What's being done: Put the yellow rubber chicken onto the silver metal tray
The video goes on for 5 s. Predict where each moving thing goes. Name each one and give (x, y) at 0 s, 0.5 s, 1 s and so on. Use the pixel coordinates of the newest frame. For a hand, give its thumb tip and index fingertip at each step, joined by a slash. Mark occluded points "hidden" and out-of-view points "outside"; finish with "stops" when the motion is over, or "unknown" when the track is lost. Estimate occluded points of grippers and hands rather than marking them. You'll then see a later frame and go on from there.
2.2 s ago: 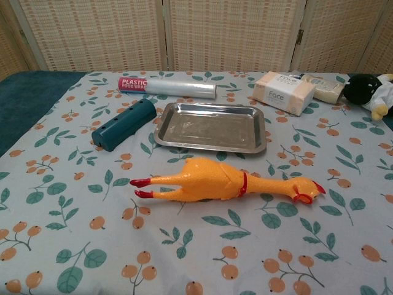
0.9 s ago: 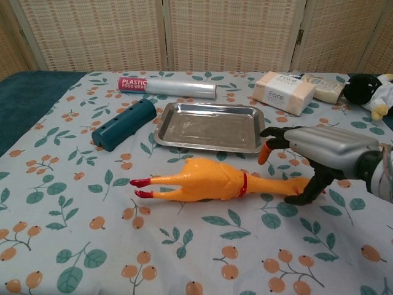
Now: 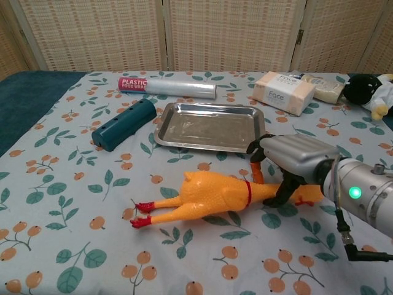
yellow rubber chicken: (227, 195) (218, 176) (206, 149) (201, 132) (180, 136) (152, 142) (140, 143) (140, 144) (141, 139) (147, 134) (150, 133)
left robot hand: outside outside outside (42, 173)/(77, 110) (109, 170)/(138, 108) (131, 166)/(156, 107) (139, 161)/(161, 102) (143, 159)/(152, 125) (146, 155)/(154, 120) (138, 153)/(156, 99) (133, 155)/(151, 112)
right robot hand: (264, 202)/(260, 184) (252, 180)/(253, 161) (239, 158)/(245, 137) (233, 144)/(240, 124) (211, 147)/(217, 127) (184, 154)/(190, 134) (170, 153)/(176, 133) (171, 148)/(176, 128) (175, 145)/(181, 125) (173, 144)/(182, 124) (175, 141)/(184, 121)

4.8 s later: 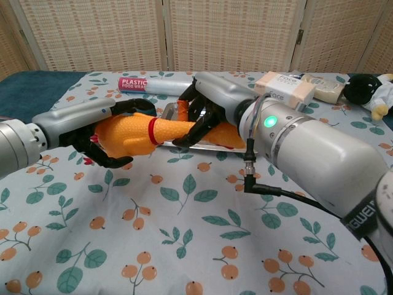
yellow rubber chicken: (150, 134) (150, 131) (154, 133) (162, 110) (163, 111) (172, 114) (215, 101) (225, 103) (229, 111) (234, 115) (237, 115)
left robot hand: (131, 159)/(154, 112) (135, 148)/(145, 111) (139, 153)/(149, 114) (129, 116)/(140, 58) (119, 125)/(136, 63) (111, 142)/(136, 81) (81, 114)/(101, 54) (75, 125)/(97, 67) (76, 130)/(98, 74) (78, 132)/(101, 75) (67, 131)/(90, 73)
right robot hand: (174, 142)/(182, 122) (179, 139)/(186, 119) (182, 142)/(190, 120) (183, 133)/(195, 110) (190, 126)/(201, 104) (200, 127)/(209, 104) (238, 112)/(248, 92) (246, 115)/(256, 98) (246, 124)/(251, 107) (249, 126)/(249, 94) (259, 113)/(255, 67)

